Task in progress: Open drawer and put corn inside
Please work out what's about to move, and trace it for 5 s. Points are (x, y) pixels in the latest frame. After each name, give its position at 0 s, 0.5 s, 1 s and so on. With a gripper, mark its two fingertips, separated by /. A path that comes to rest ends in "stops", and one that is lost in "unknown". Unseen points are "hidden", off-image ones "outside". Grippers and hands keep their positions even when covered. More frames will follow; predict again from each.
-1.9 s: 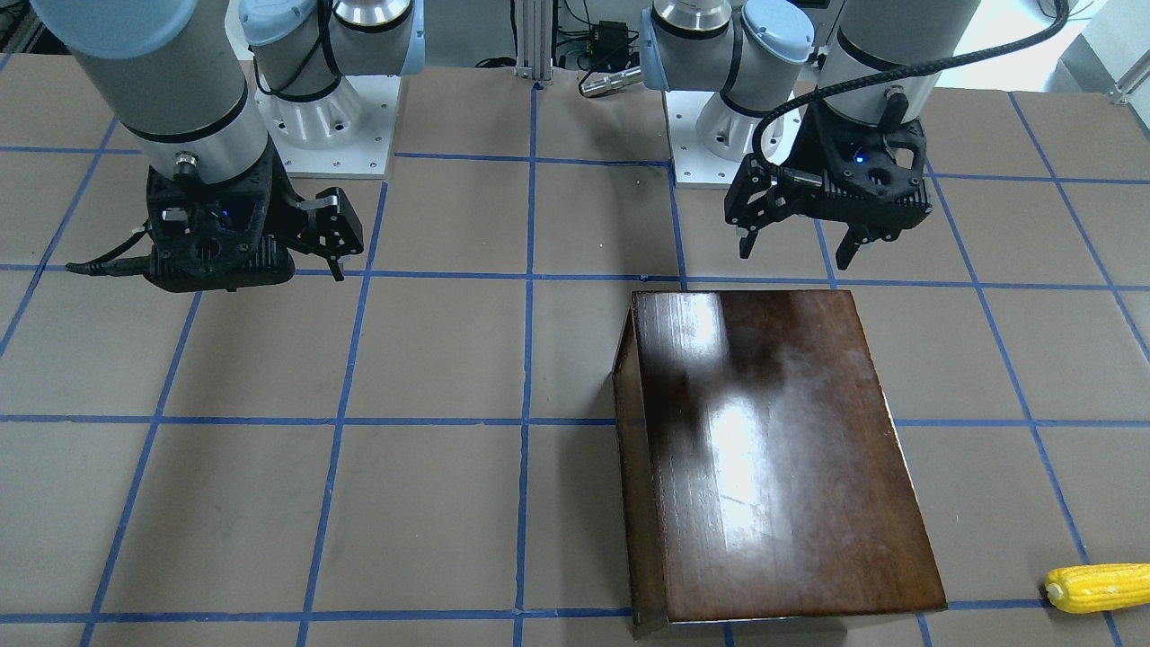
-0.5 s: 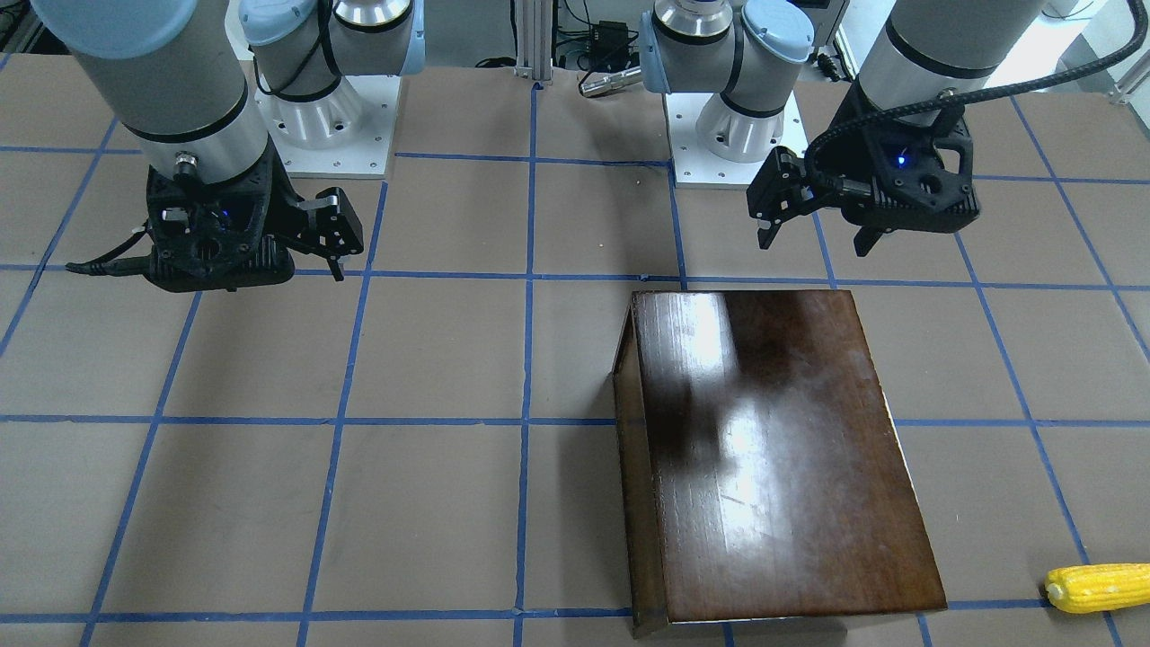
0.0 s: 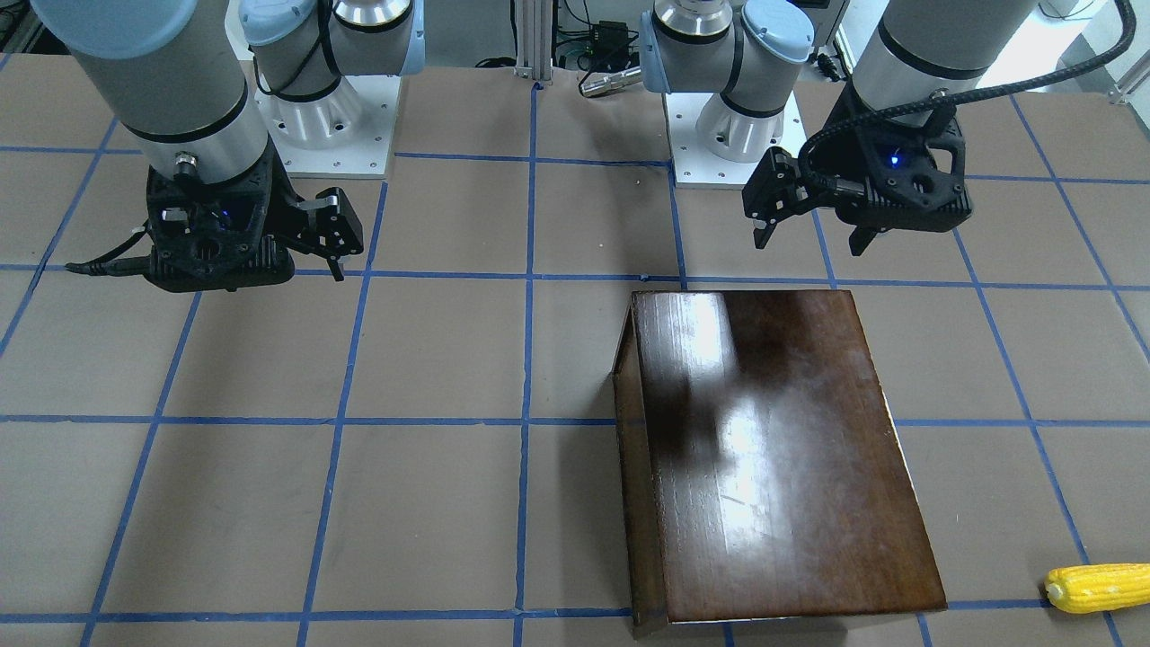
robot's left gripper: (846, 251)/(759, 244) (849, 253)/(762, 246) (862, 264)/(777, 259) (928, 313)/(849, 311) (990, 372)/(925, 365) (988, 431)/(930, 418) (958, 451)/(906, 439) (936, 454)/(887, 443) stops

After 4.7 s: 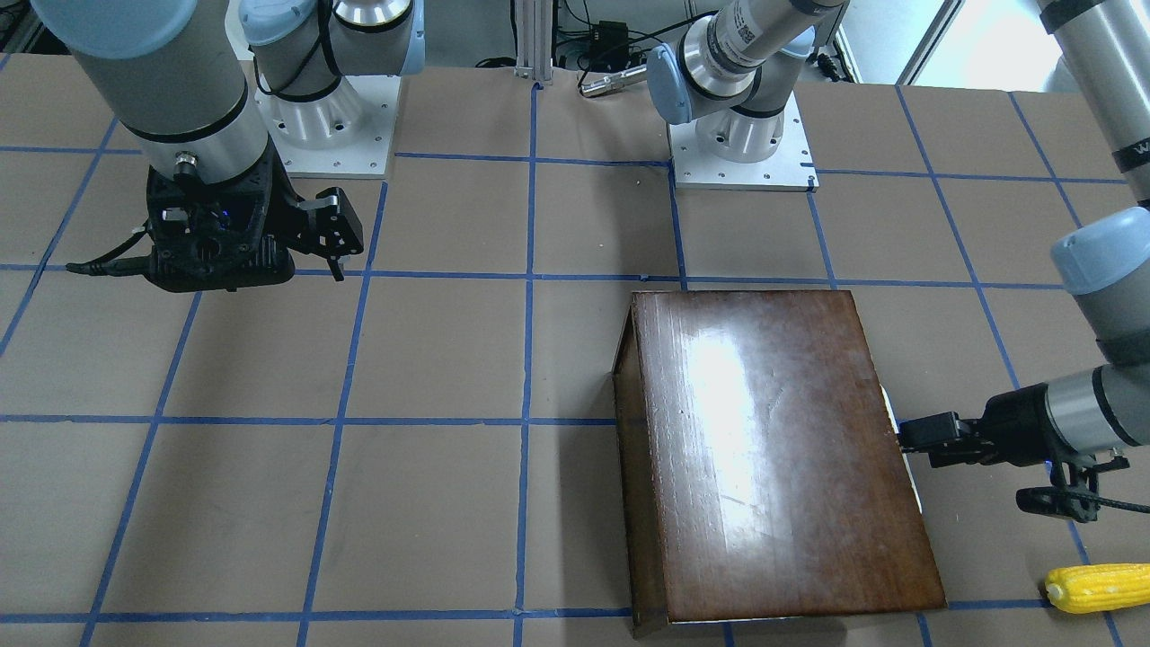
wooden drawer: (783, 449) (792, 449) (801, 449) (809, 449) (821, 449) (843, 449) (858, 449) (873, 449) stops
robot's left gripper: (924, 459)/(877, 449) (938, 457)/(889, 448) (954, 458)/(903, 449) (970, 459)/(917, 450) (985, 455)/(931, 448) (995, 452)/(942, 446) (1020, 448)/(966, 444) (1034, 446)/(980, 443) (1049, 446)/(995, 442) (1117, 441)/(1054, 432) (1148, 477)/(1078, 441)

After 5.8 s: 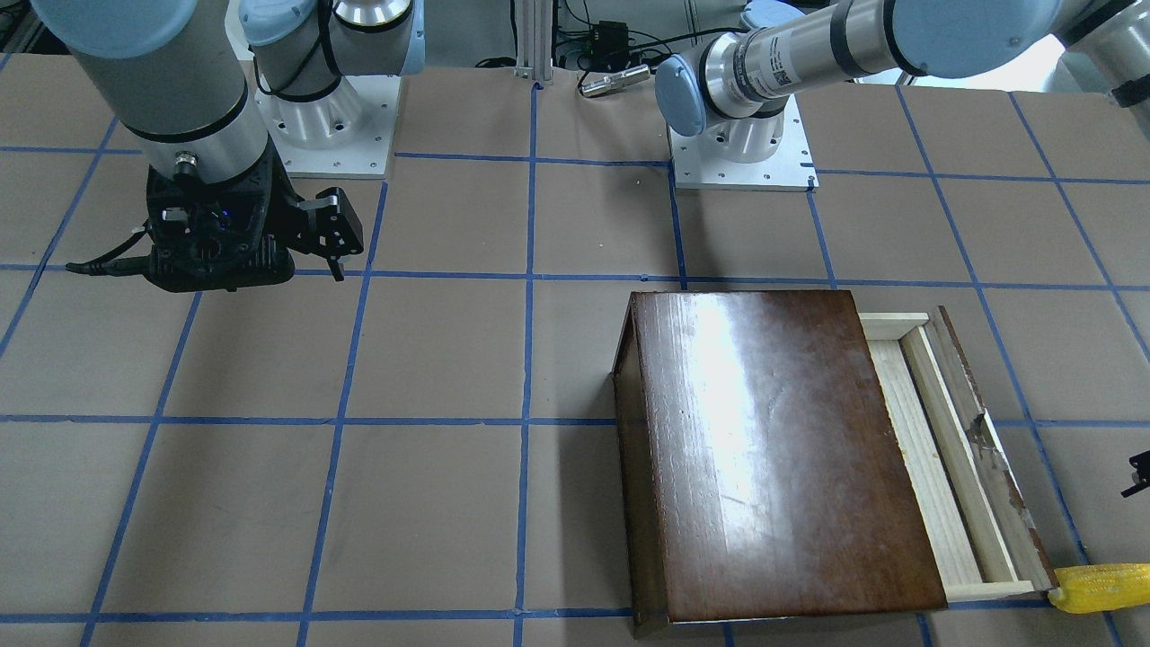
yellow corn cob: (1109, 588) (1109, 588) (1109, 588) (1109, 588) (1109, 588) (1109, 588) (1113, 585) (1117, 582) (1130, 579) (1133, 557) (1130, 522)
robot's left gripper: outside/(1129, 495) outside/(1112, 529) (1126, 622)/(1088, 549) (1121, 626)/(1083, 554) (1116, 627)/(1082, 561) (1107, 609)/(1090, 576) (1103, 599)/(1097, 586) (1102, 595)/(1099, 590) (1107, 595)/(1105, 590) (1140, 580)/(1137, 575) (1147, 528)/(1142, 523)

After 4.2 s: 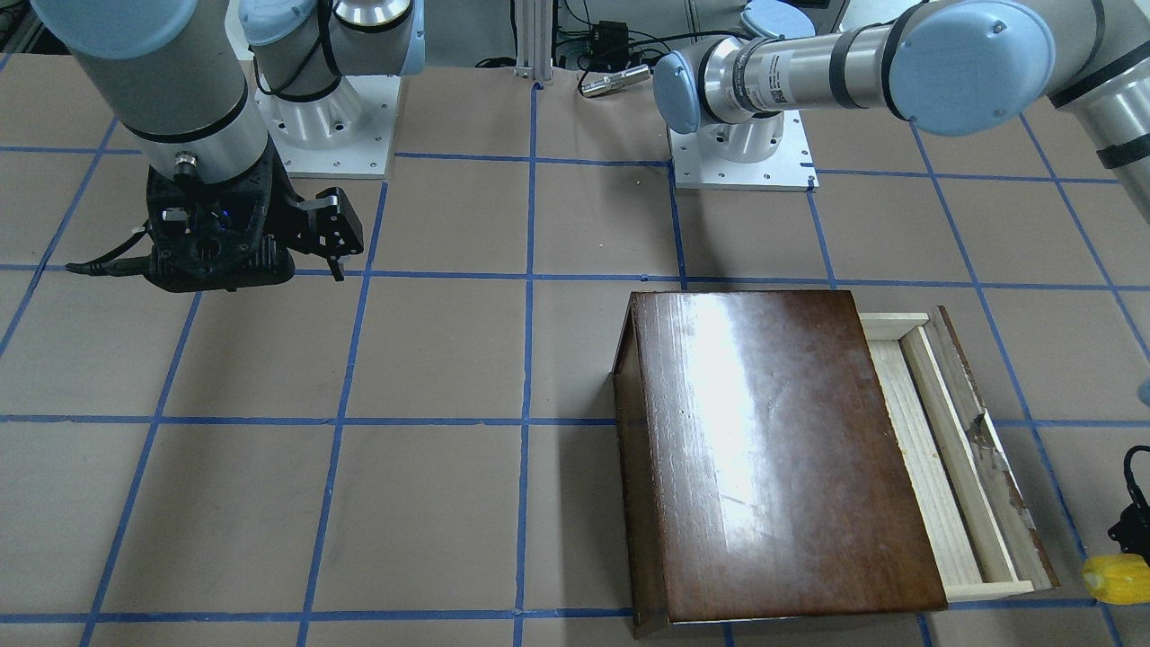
yellow corn cob: (1136, 577) (1132, 543) (1128, 508) (1124, 474) (1101, 469) (1078, 464) (1059, 459) (1048, 456) (1023, 447) (999, 438) (973, 436)
robot's left gripper: (1118, 593)/(1116, 589) outside/(1146, 557) (1138, 510)/(1132, 505) (1090, 492)/(1084, 489) (1045, 486)/(1039, 484) (1033, 486)/(1027, 485) (1017, 481)/(1011, 481) (1006, 477)/(1000, 478) (988, 474)/(983, 475) (964, 459)/(959, 459) (948, 445)/(943, 445)

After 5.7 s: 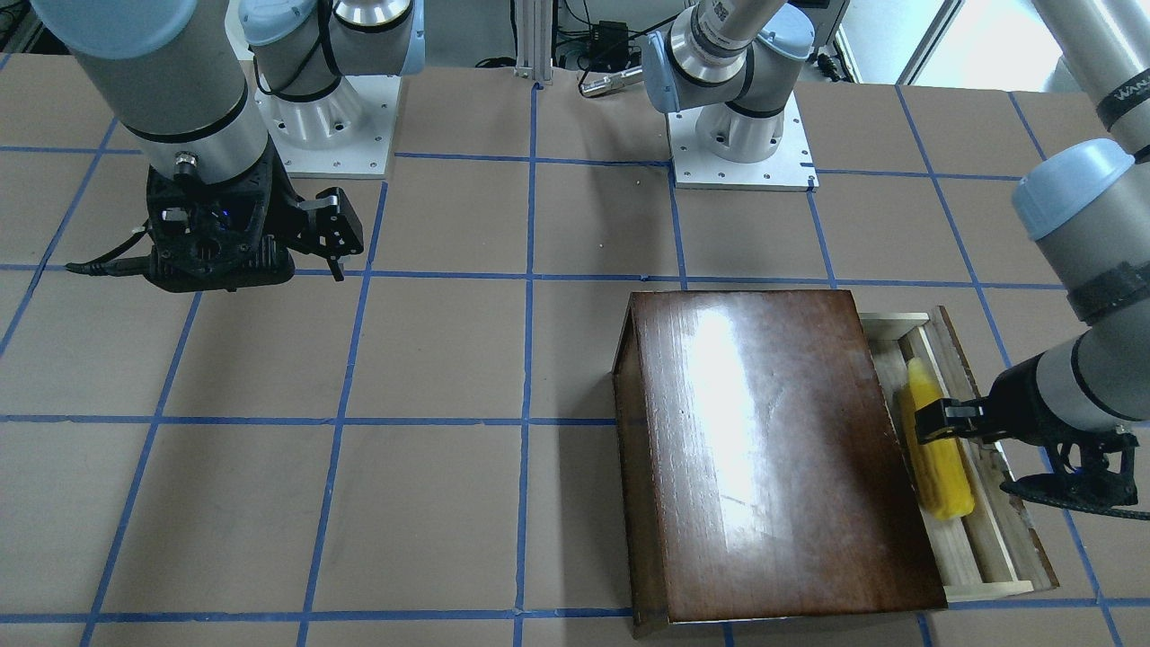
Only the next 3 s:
yellow corn cob: (936, 442) (928, 434) (919, 426) stops
robot's left gripper: (967, 436)/(924, 436) (995, 433)/(925, 433) (1013, 400)/(930, 401) (929, 336)/(838, 335) (873, 254)/(784, 250) (856, 250)/(769, 247) (850, 251)/(763, 251)

